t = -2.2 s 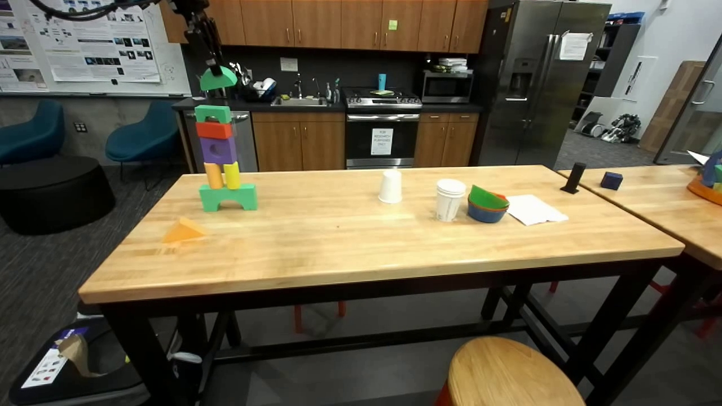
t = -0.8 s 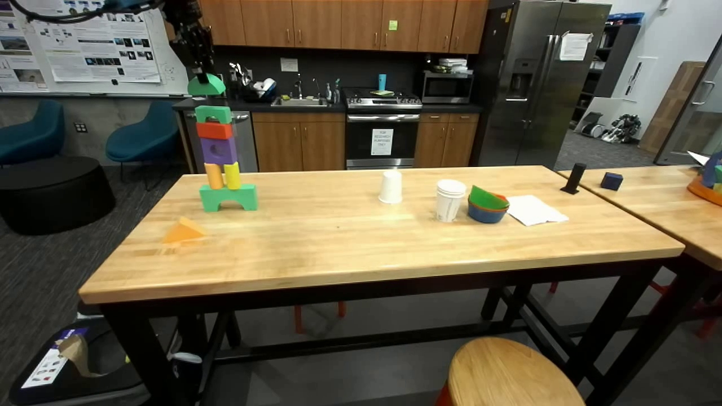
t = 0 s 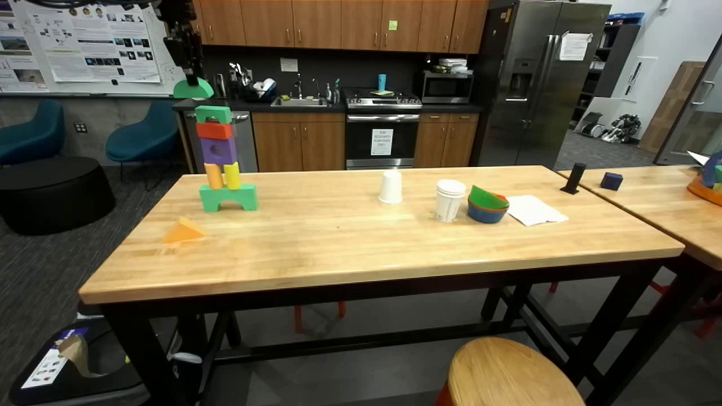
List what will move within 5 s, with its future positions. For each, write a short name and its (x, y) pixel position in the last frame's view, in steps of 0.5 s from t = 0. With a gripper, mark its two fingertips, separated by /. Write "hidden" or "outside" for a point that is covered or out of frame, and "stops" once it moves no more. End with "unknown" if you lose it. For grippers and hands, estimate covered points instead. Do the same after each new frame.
green half-round block: (193, 89) (193, 91) (193, 94) (196, 97) (199, 90) (203, 93) (208, 95) stops
gripper: (195, 87)/(200, 83) (194, 88)/(199, 84) (195, 91)/(200, 88) (199, 97)/(203, 94) (200, 85)/(204, 81) (206, 92)/(210, 88) (210, 93)/(214, 90) stops

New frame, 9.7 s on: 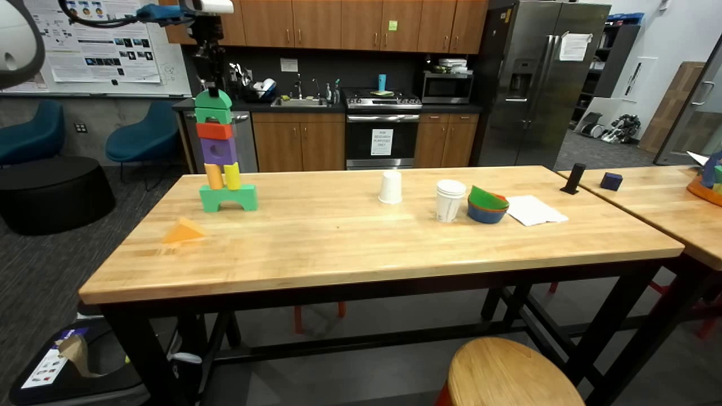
gripper: (215, 98)/(220, 94) (216, 98)/(221, 95) (216, 98)/(221, 94) (213, 97)/(222, 92) (212, 97)/(223, 90) (210, 67)/(219, 58) (216, 49)/(212, 41) (213, 59)/(200, 49) (213, 60)/(199, 51) (212, 65)/(183, 58) (215, 67)/(180, 60)

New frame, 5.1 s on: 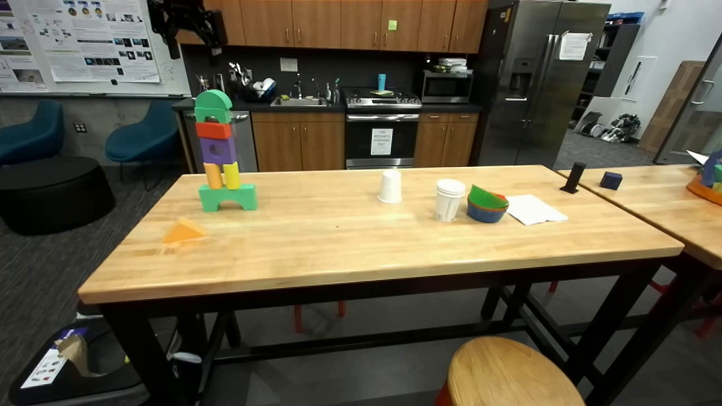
gripper: (214, 69)/(178, 61) (216, 77)/(170, 72) (227, 87)/(180, 83) (225, 101)/(179, 94) (224, 103)/(178, 96) (220, 129)/(175, 120) (217, 140)/(172, 130) (216, 142)/(171, 132) (217, 145)/(172, 135) (221, 155)/(180, 143) (221, 161)/(182, 147)

